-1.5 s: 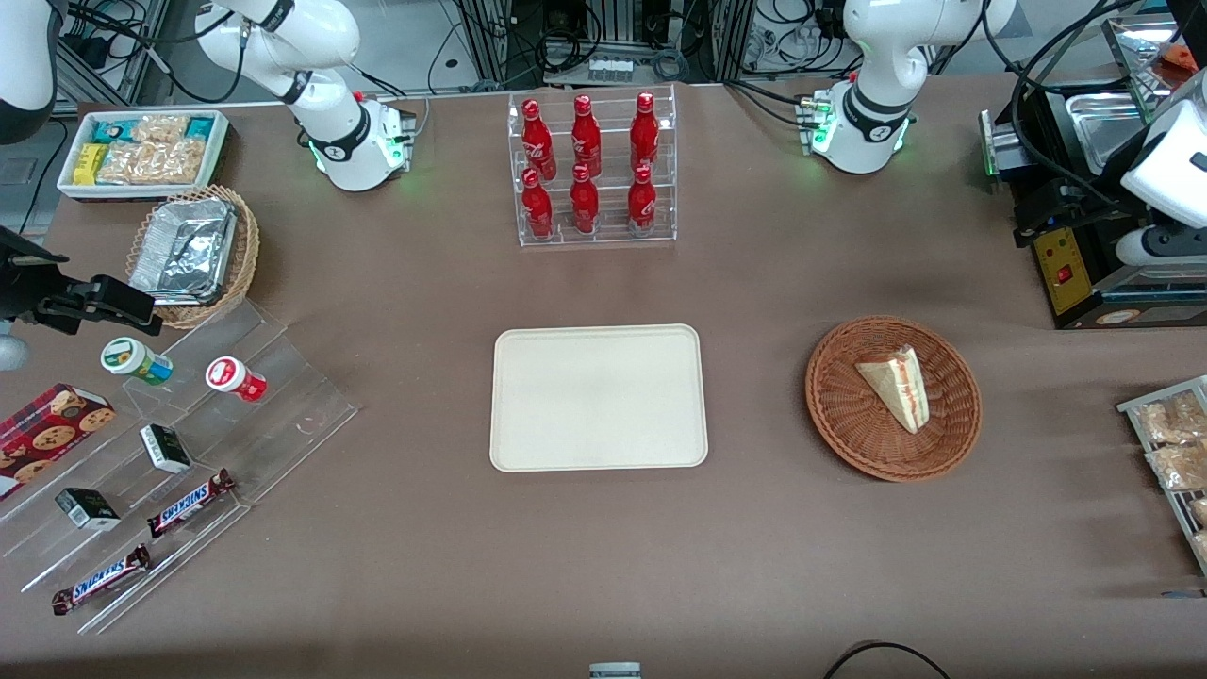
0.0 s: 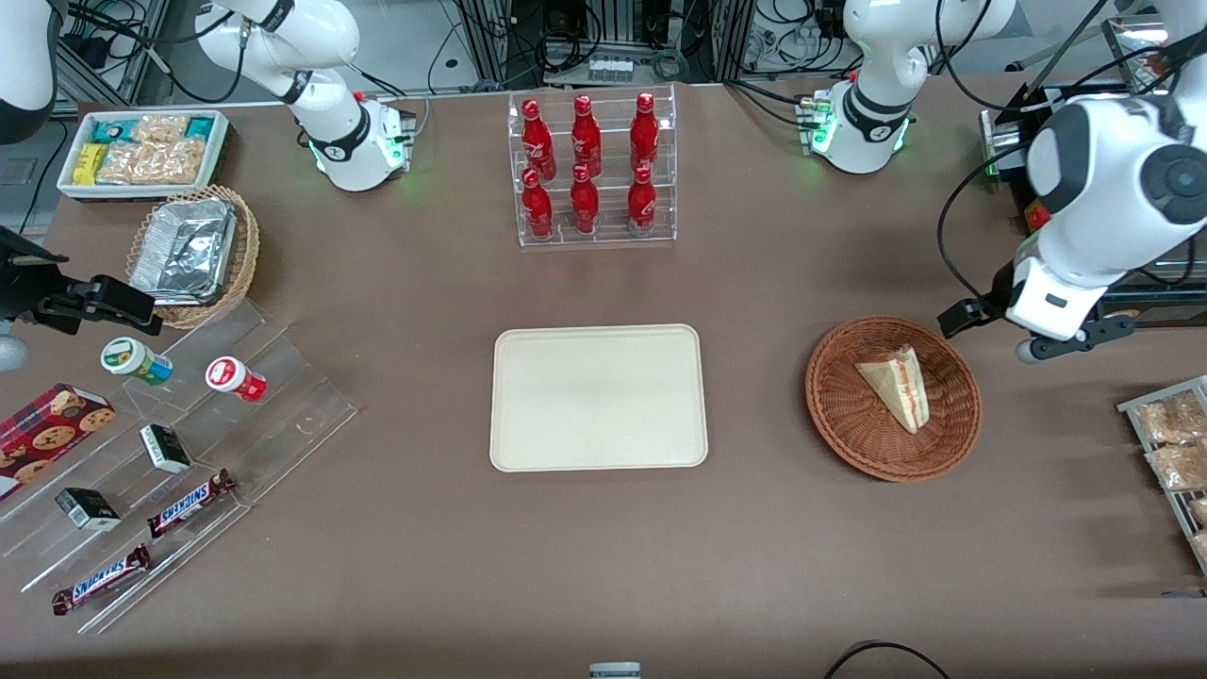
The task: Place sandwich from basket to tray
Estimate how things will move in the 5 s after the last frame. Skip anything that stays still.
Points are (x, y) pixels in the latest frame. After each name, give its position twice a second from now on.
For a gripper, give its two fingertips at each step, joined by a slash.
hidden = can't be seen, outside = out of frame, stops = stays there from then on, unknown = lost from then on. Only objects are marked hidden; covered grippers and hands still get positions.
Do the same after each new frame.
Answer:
triangular sandwich: (898, 387) (898, 387) (898, 387) (898, 387) (901, 386) (909, 386) (917, 385) (827, 380) (723, 379) (652, 387) (637, 392)
gripper: (948, 333)/(1003, 316) (930, 350)/(977, 324) (898, 368)/(942, 341) (890, 376)/(932, 350) (881, 385)/(920, 359) (887, 382)/(902, 370) (907, 368)/(917, 361) (830, 353)/(841, 350) (714, 348)/(725, 347) (647, 364)/(657, 363) (635, 377)/(645, 377)

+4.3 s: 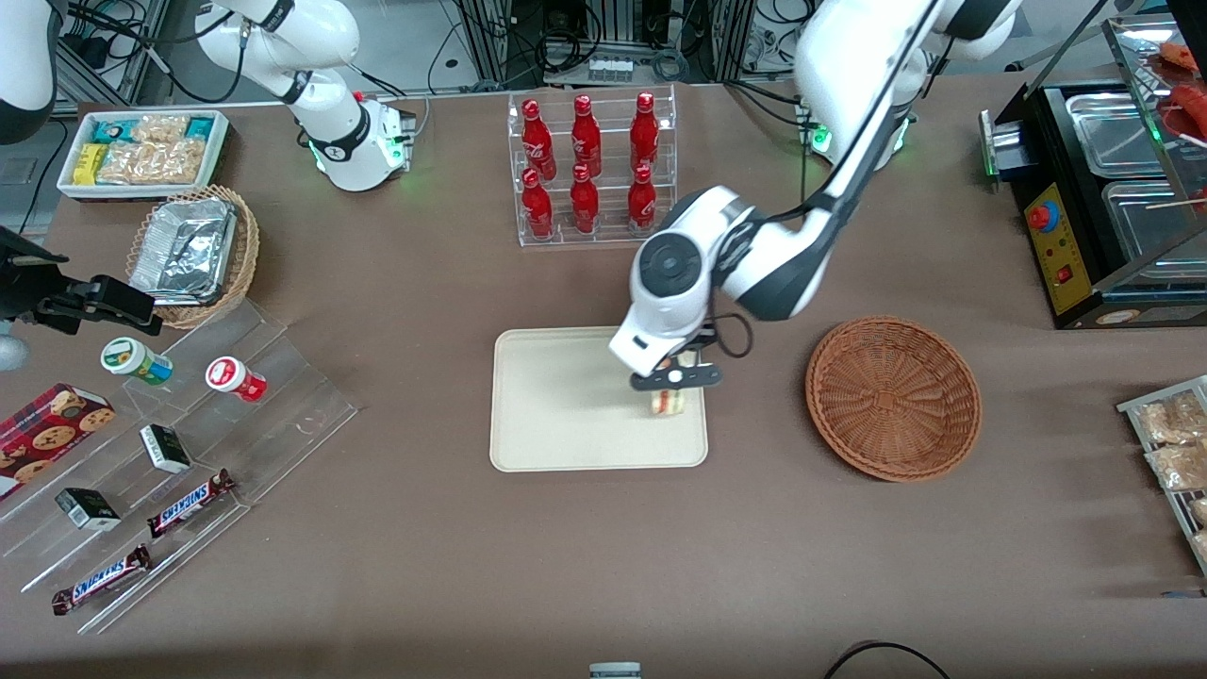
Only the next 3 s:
triangular sandwich: (666, 381) (637, 392) stops
gripper: (667, 354)/(677, 353) (639, 375)/(648, 374) (631, 378)/(647, 377) (617, 388)/(666, 386) (635, 414)/(691, 407) (720, 416)/(781, 403) (850, 354)/(921, 346)

